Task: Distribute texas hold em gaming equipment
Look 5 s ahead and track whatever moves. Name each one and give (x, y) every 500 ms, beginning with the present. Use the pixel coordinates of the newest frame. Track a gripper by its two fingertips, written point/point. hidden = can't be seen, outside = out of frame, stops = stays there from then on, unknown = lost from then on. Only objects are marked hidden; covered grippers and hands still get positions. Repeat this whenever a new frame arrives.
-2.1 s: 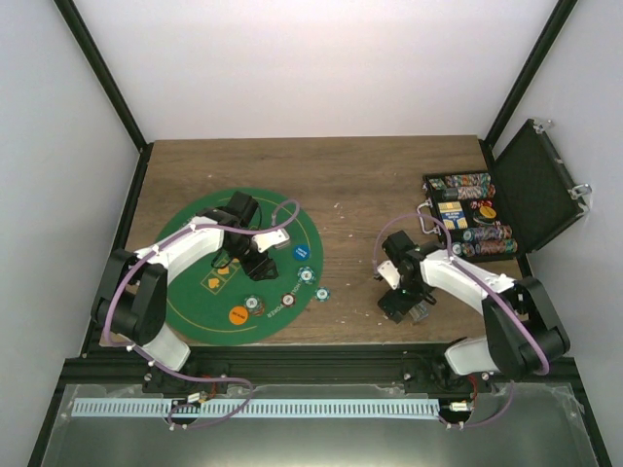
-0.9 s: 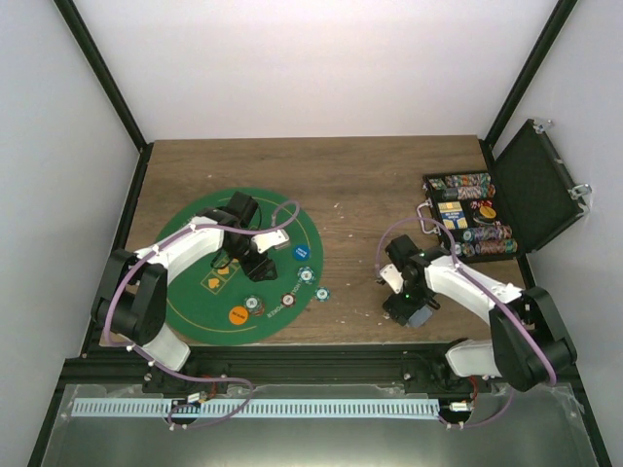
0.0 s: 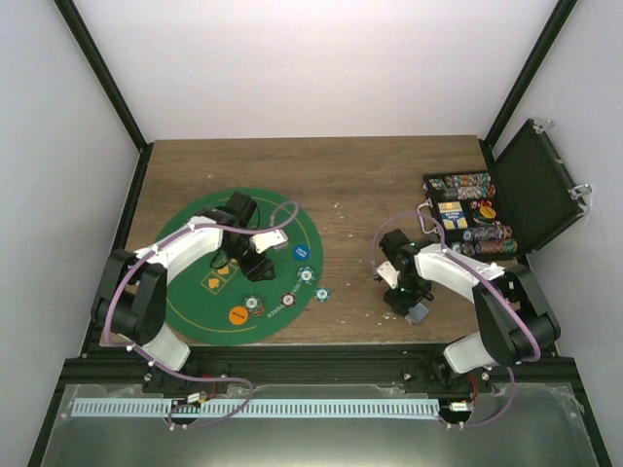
blue-backed card deck: (415, 310) (396, 277) (369, 250) (364, 248) (362, 247) (362, 247) (362, 247) (359, 248) stops
left gripper: (274, 275)/(256, 281) (262, 264)/(244, 271) (259, 262)/(240, 270) (260, 253)/(242, 261) (270, 231)/(252, 238) (306, 217)/(291, 224) (340, 228)/(328, 233) (349, 234)/(339, 238) (349, 236)/(340, 240) (353, 233)/(343, 239) (359, 240)/(355, 260)
right gripper: (403, 316)/(422, 298) (383, 283)/(402, 266) (360, 262)/(377, 243) (351, 248)/(366, 232) (381, 228)/(379, 216) (379, 252)/(377, 244) (375, 254)/(373, 247) (370, 249)/(366, 242) (364, 243)/(361, 237) (367, 241)/(364, 235) (379, 234)/(377, 224)

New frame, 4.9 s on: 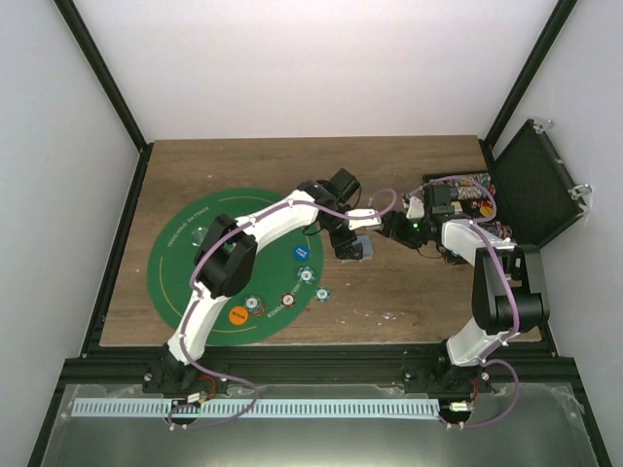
blue-backed card deck: (354, 249) (355, 249) (354, 248) (354, 247) (344, 241) (331, 233) (321, 226) (319, 226) (315, 225) (309, 218) (308, 219)
left gripper: (359, 240)/(355, 260) (358, 240)/(355, 261) (358, 240)/(355, 261) (357, 239)/(355, 259) (347, 232)/(344, 252) (334, 224)/(331, 244) (324, 217)/(320, 236) (319, 216)/(313, 234) (293, 212)/(279, 222) (282, 219)/(276, 231) (290, 217)/(283, 231)
right gripper: (379, 233)/(377, 224) (383, 236)/(381, 228) (385, 238)/(383, 229) (389, 233)/(387, 225) (373, 230)/(371, 222) (351, 227)/(350, 219) (332, 225)/(332, 217) (329, 224)/(329, 217) (323, 222)/(323, 218) (318, 215)/(318, 211) (314, 215)/(314, 211)

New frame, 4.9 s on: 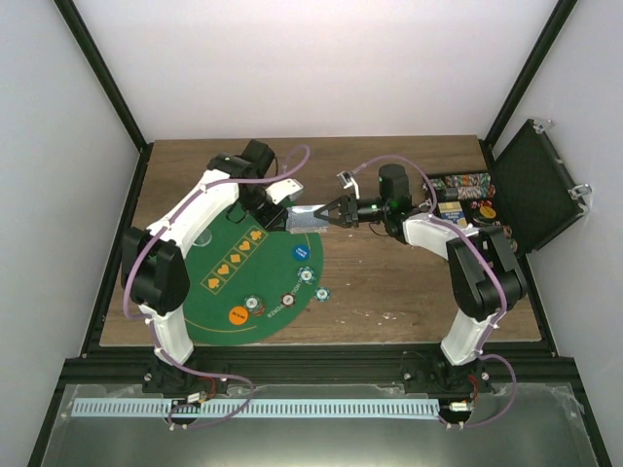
blue-backed card deck: (308, 219) (312, 219) (311, 219) (306, 216) (305, 216) (305, 216) (305, 215) (304, 214) (300, 210) stops
left gripper: (289, 217)/(282, 231) (294, 215)/(289, 231) (285, 216)/(276, 226) (302, 226)/(297, 240) (303, 220)/(299, 236) (304, 214)/(300, 232) (304, 212)/(301, 231) (303, 211)/(300, 231) (300, 206)/(297, 227) stops
right gripper: (314, 215)/(314, 211) (310, 216)/(310, 212) (308, 216)/(308, 212) (305, 213)/(305, 208) (305, 213)/(305, 208) (305, 213)/(305, 208) (305, 213)/(305, 208) (304, 213)/(304, 208) (302, 211)/(302, 206) stops

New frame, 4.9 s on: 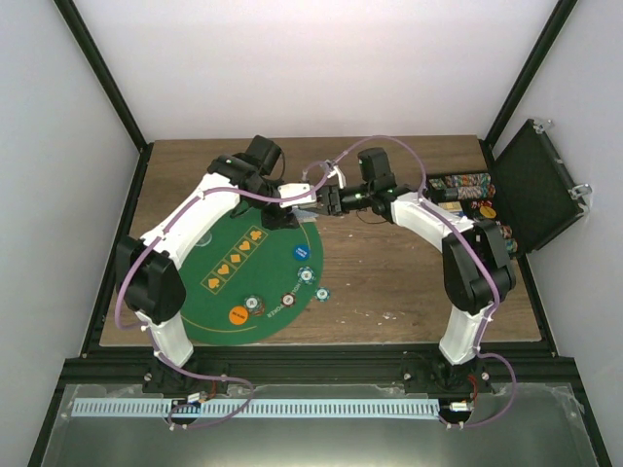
right gripper: (300, 209)/(300, 202) (307, 207)/(308, 199) (309, 208)/(310, 200) (307, 205)/(308, 198) (304, 206)/(304, 198) (302, 207)/(302, 198) (302, 208)/(302, 198) (305, 208)/(305, 198) (307, 207)/(308, 197) (316, 204)/(316, 196) (316, 204)/(316, 197)

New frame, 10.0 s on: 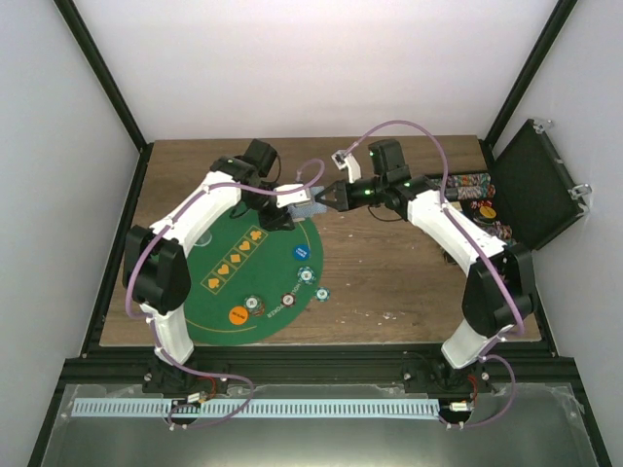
blue-backed card deck: (294, 208) (292, 205) (278, 199) (243, 198) (224, 204) (217, 205) (213, 204) (207, 202) stops
blue-backed playing card: (309, 202) (331, 182) (347, 173) (348, 184) (332, 196) (296, 223) (247, 263) (219, 288) (213, 304) (209, 318) (206, 328)
left gripper: (295, 206)/(293, 228) (290, 203)/(288, 225) (275, 198)/(274, 219) (241, 198)/(244, 219) (222, 205)/(227, 227) (216, 207)/(222, 229) (212, 206)/(218, 228) (206, 204)/(212, 228) stops
right gripper: (315, 200)/(315, 197) (339, 182)/(339, 178) (356, 174)/(356, 171) (355, 184)/(355, 181) (339, 195)/(339, 192) (302, 221)/(301, 218) (252, 260)/(249, 257) (224, 283)/(221, 280) (218, 299)/(214, 296) (213, 312)/(209, 309) (210, 322)/(206, 319)

